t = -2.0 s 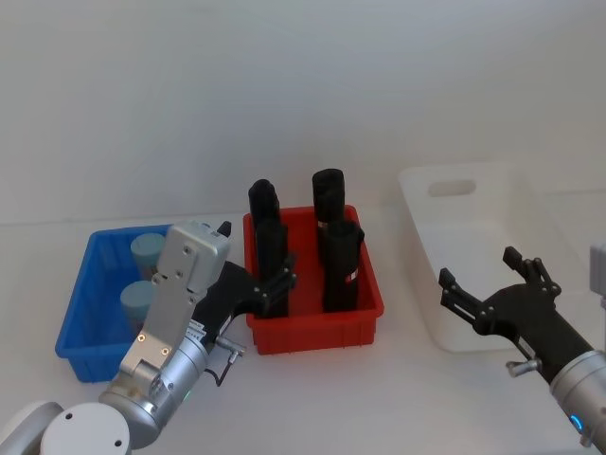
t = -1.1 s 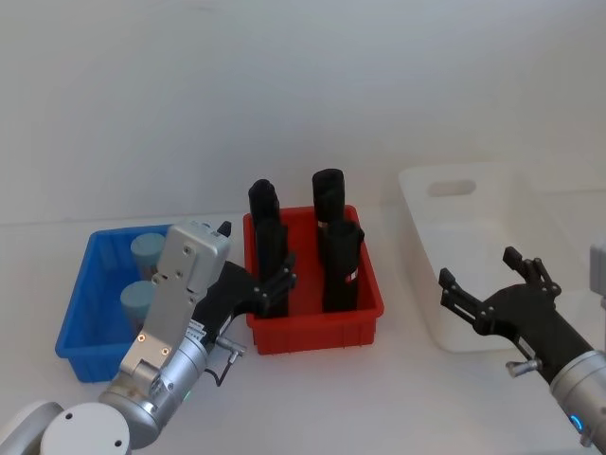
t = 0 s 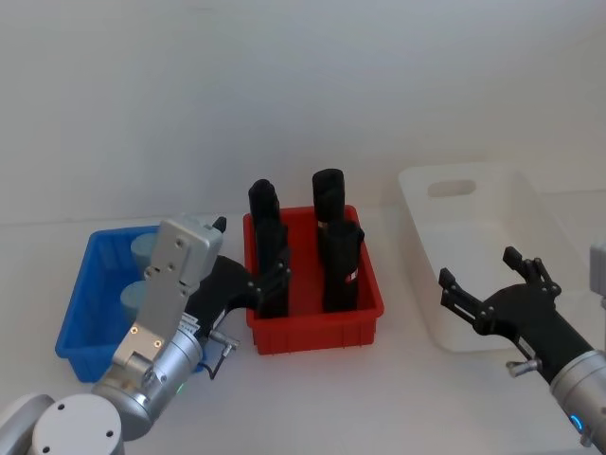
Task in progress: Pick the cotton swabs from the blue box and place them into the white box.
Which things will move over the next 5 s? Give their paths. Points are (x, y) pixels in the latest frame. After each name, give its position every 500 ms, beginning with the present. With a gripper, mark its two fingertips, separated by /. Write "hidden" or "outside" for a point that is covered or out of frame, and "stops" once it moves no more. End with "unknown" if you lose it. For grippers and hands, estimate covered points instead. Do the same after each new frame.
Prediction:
cotton swab jar with light blue lid: (144, 309) hidden (144, 309) (144, 309) (144, 309) (144, 309) (144, 309) (144, 309) (145, 308) (147, 299) (158, 275)
robot's left gripper: (221, 225)/(282, 254) (188, 216)/(247, 240) (155, 220)/(212, 237) (134, 234)/(190, 246) (114, 254)/(170, 264) (109, 267)/(164, 275) (119, 279)/(172, 286) (115, 288)/(168, 296) (120, 293)/(164, 301) (125, 285)/(160, 293) (135, 252)/(171, 262)

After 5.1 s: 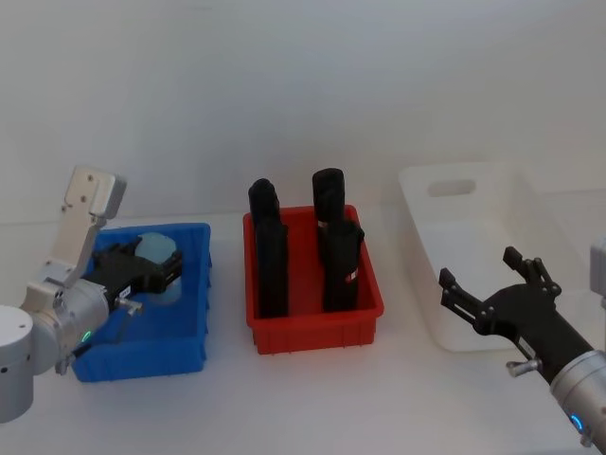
cotton swab jar with light blue lid: (160, 270) (190, 251) (230, 242) (271, 248) (298, 253) (305, 255) stops
robot's left gripper: (140, 245)/(176, 257) (169, 225)/(205, 241) (215, 214)/(247, 235) (261, 215)/(291, 241) (287, 219)/(315, 248) (294, 220)/(322, 250) stops
robot's right gripper: (443, 275)/(505, 253) (443, 275)/(505, 253) (443, 275)/(505, 253) (443, 275)/(505, 253) (442, 275)/(504, 253) (416, 289)/(474, 258) (369, 312)/(418, 266) (329, 316)/(371, 261) (310, 308)/(349, 252) (298, 300)/(337, 245) (295, 286)/(321, 249)

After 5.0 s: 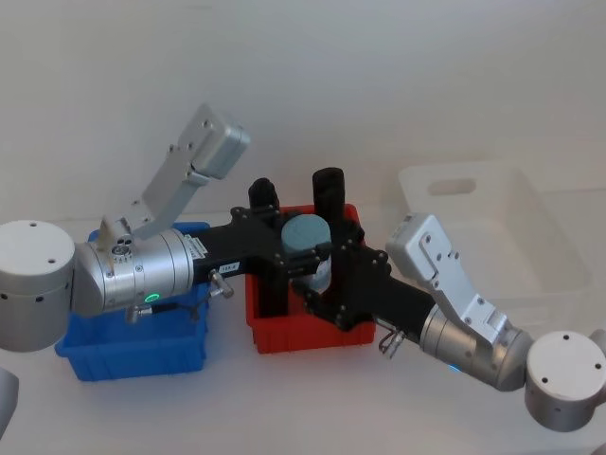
cotton swab jar with light blue lid: (307, 255) (304, 253) (314, 248) (365, 238) (446, 222) (487, 226) (500, 241) (507, 257) (492, 272) (476, 288) (467, 297)
robot's right gripper: (295, 286)/(321, 249) (289, 283)/(315, 247) (302, 279)/(328, 245) (351, 263)/(381, 234) (430, 243)/(465, 221) (492, 236)/(530, 222) (502, 240)/(538, 229) (492, 247)/(534, 234) (484, 247)/(537, 231) (493, 221)/(550, 205) (500, 209)/(559, 192)

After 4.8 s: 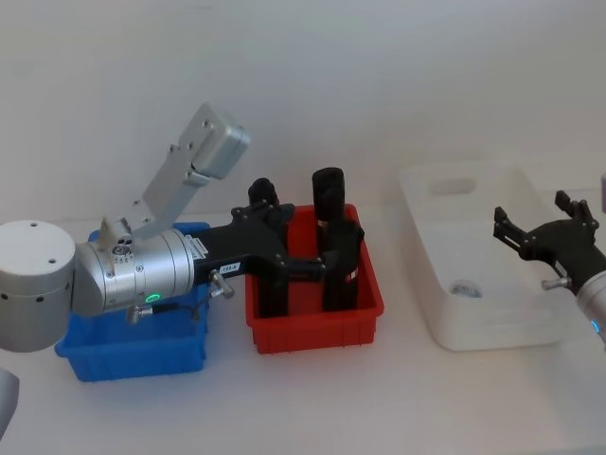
robot's left gripper: (290, 214)/(331, 259) (289, 214)/(330, 259) (280, 216)/(325, 259) (266, 218)/(317, 258) (249, 222)/(305, 257) (229, 229)/(290, 259) stops
robot's right gripper: (498, 212)/(556, 196) (500, 209)/(559, 192) (480, 231)/(540, 213) (457, 259)/(517, 238) (444, 275)/(505, 253) (444, 275)/(505, 253) (443, 275)/(505, 253) (438, 273)/(498, 250) (418, 265)/(474, 238) (384, 260)/(435, 228) (359, 261)/(404, 227)

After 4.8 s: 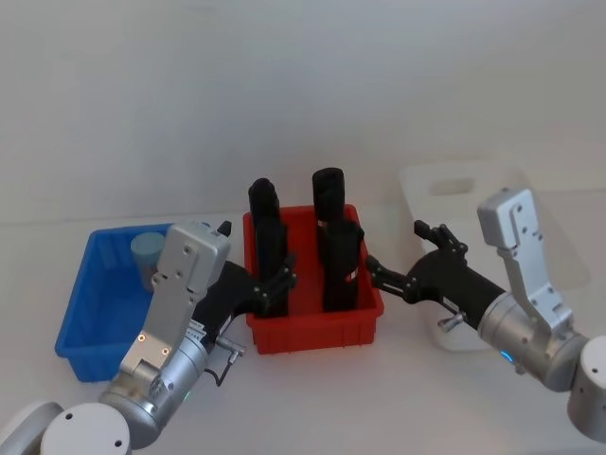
black folded umbrella: (342, 266) (342, 266) (342, 266) (342, 266) (341, 264) (343, 246) (346, 224) (381, 193) (436, 164) (495, 186) (555, 208)
robot's right gripper: (366, 261)/(413, 227) (349, 260)/(392, 226) (337, 258)/(376, 225) (325, 260)/(362, 227) (323, 252)/(346, 231) (323, 241)/(340, 226) (334, 202)/(350, 190) (368, 159)/(386, 148) (432, 137)/(453, 129) (504, 151)/(528, 145) (549, 176)/(573, 171)

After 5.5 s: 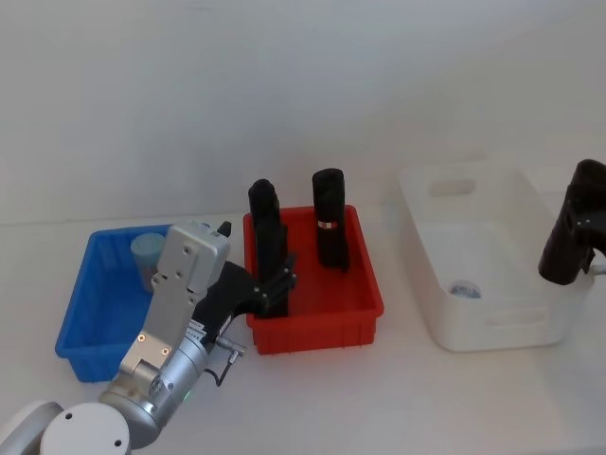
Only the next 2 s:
black folded umbrella: (576, 222) (580, 223) (531, 268) (482, 268) (486, 260)
robot's right gripper: (572, 191)/(597, 187) (578, 192)/(603, 188) (561, 192)/outside (549, 194)/outside (548, 192)/outside

